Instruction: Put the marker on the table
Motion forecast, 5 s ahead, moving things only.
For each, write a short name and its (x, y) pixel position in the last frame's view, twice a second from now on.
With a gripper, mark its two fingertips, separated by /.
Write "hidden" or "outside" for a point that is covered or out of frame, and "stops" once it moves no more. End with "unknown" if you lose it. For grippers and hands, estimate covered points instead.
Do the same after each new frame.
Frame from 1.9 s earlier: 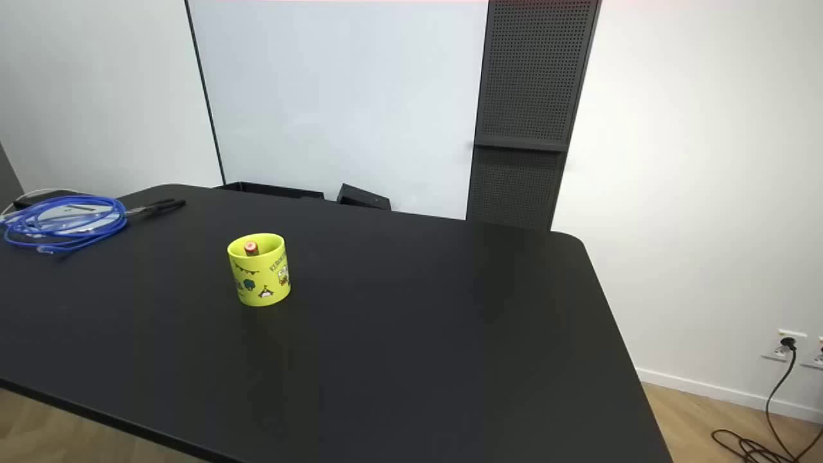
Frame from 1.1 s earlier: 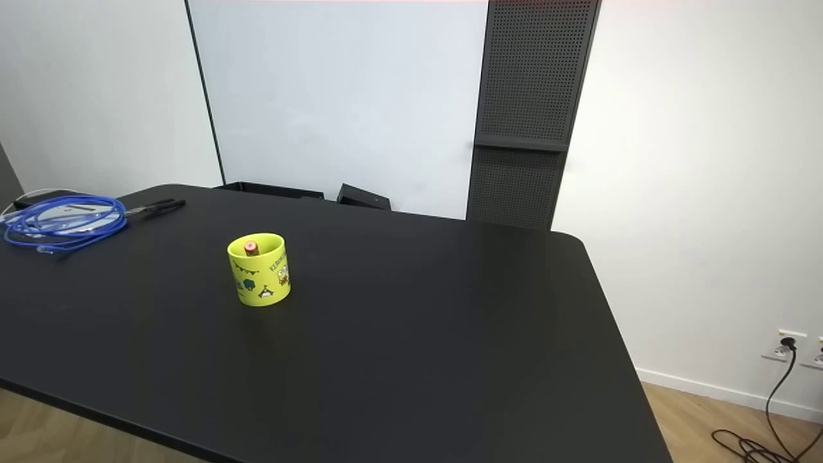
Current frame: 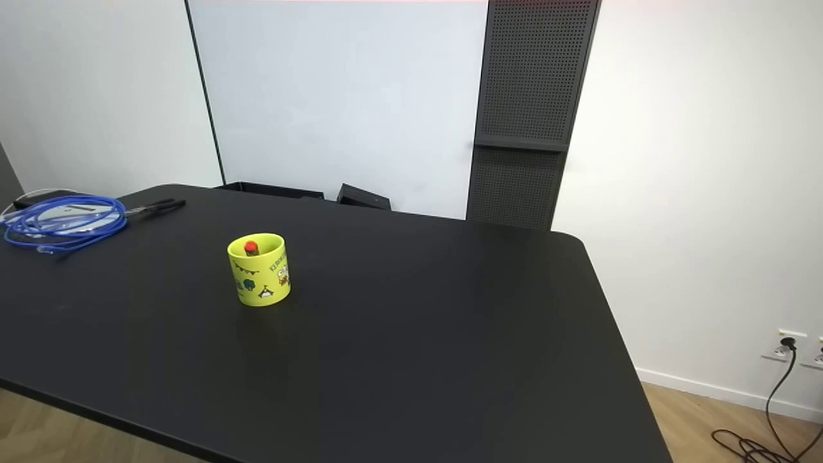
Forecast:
gripper: outside outside (275, 87)/(200, 95) (278, 157)/(209, 163) (267, 199)/(199, 206) (280, 223)/(216, 235) (285, 245)/(225, 262) (274, 261)/(235, 272) (259, 270)/(252, 272) (259, 276)/(258, 276) (280, 242)/(247, 248)

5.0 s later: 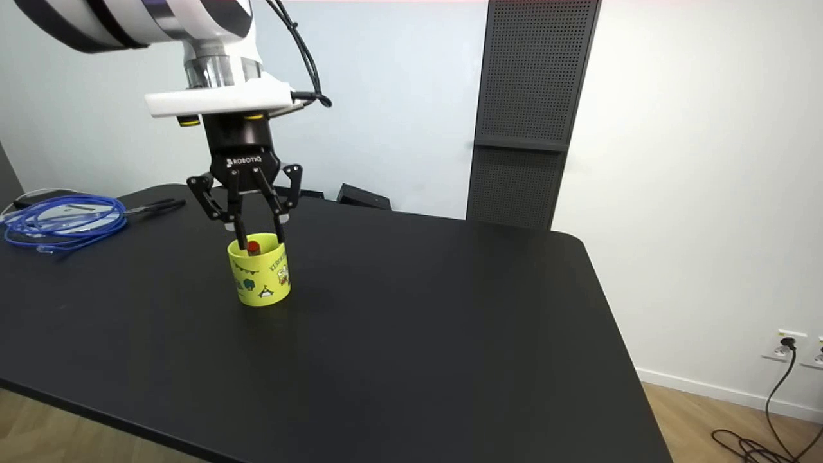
red-capped marker: (259, 266) (259, 266) (259, 266) (259, 266) (257, 266) (250, 266) (243, 266) (240, 249) (248, 198) (274, 181) (301, 199)
gripper: (280, 242)/(247, 248) (283, 198)/(218, 210) (281, 201)/(214, 213) (285, 210)/(220, 222) (294, 228)/(236, 242) (278, 246)/(241, 254) (245, 256)/(229, 258) (240, 246)/(224, 248) (252, 185)/(236, 189) (268, 162)/(253, 166) (313, 192)/(300, 195)

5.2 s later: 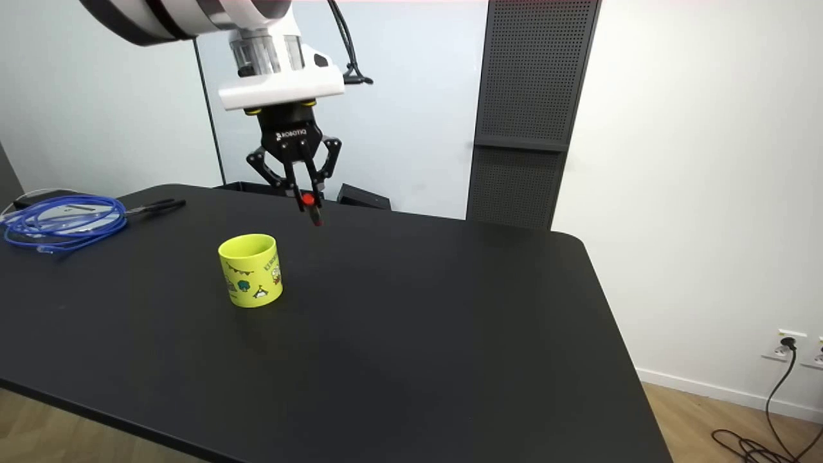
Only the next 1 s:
red-capped marker: (311, 211) (314, 229) (328, 256)
gripper: (318, 207)/(304, 210) (322, 230)/(309, 232) (335, 235)/(307, 239)

